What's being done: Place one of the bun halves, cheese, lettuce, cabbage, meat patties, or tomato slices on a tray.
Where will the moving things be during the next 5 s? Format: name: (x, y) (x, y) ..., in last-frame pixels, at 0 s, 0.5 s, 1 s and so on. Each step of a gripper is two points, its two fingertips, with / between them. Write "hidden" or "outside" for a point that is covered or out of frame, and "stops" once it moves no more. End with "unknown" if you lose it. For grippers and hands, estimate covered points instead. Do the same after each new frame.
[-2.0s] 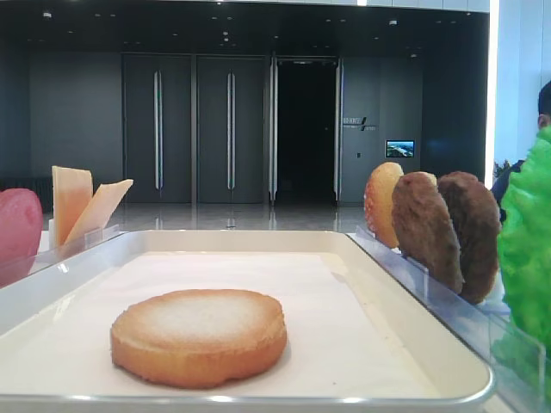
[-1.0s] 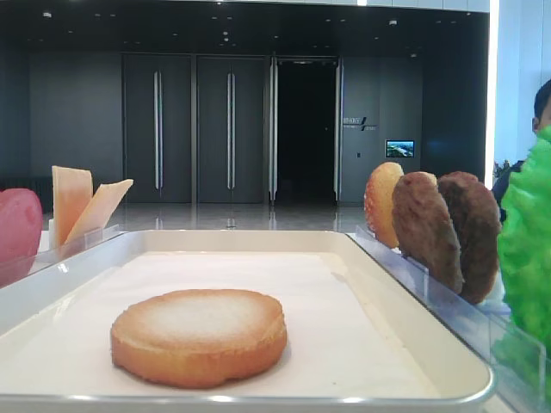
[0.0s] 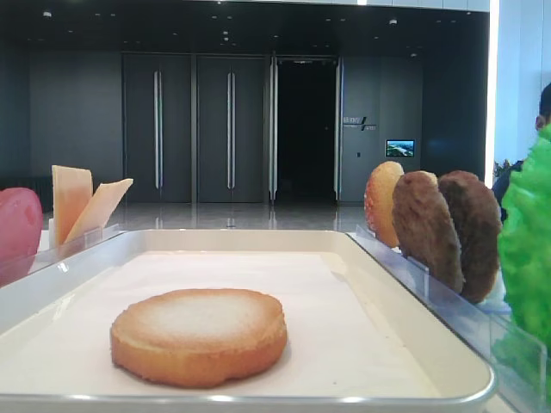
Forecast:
green lettuce leaf: (536, 250) (536, 250) (536, 250) (536, 250) (536, 251) (538, 253) (545, 245) (524, 107) (383, 60) (267, 72) (121, 115)
robot's right gripper: outside outside outside (549, 93)/outside outside outside outside outside outside outside (176, 24)/(187, 34)

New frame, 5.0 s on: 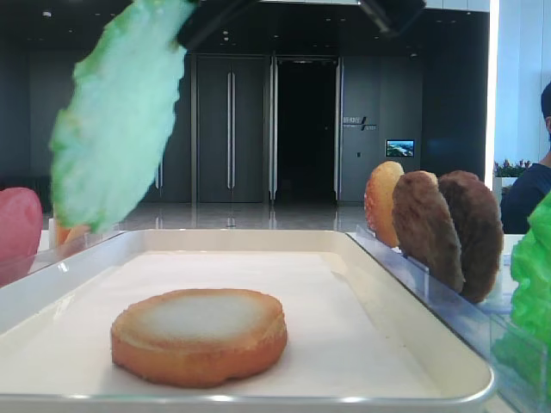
green lettuce leaf: (121, 115) (127, 142) (133, 168) (132, 190) (123, 208) (115, 226) (143, 251) (161, 267) (183, 291) (199, 314) (199, 314)
robot's right gripper: (176, 24)/(187, 34) (125, 97)/(136, 106) (172, 110)/(181, 118) (171, 113)/(181, 122) (169, 126)/(178, 135) (154, 146)/(163, 155) (176, 172)/(186, 180) (205, 195)/(216, 201) (207, 197)/(244, 218) (244, 222)/(310, 249) (306, 185)/(374, 202)

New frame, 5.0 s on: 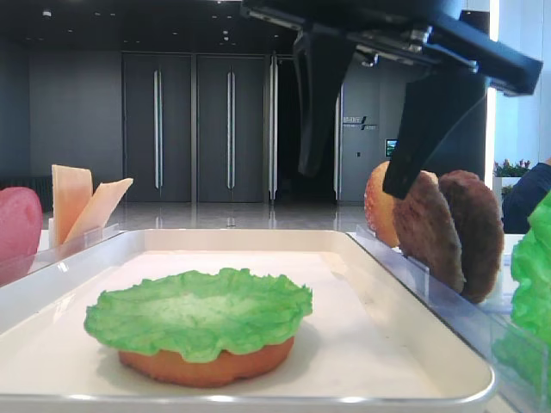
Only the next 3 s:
robot's right gripper: (304, 190)/(372, 208) (351, 74)/(417, 87) (440, 50)/(494, 55) outside outside outside outside

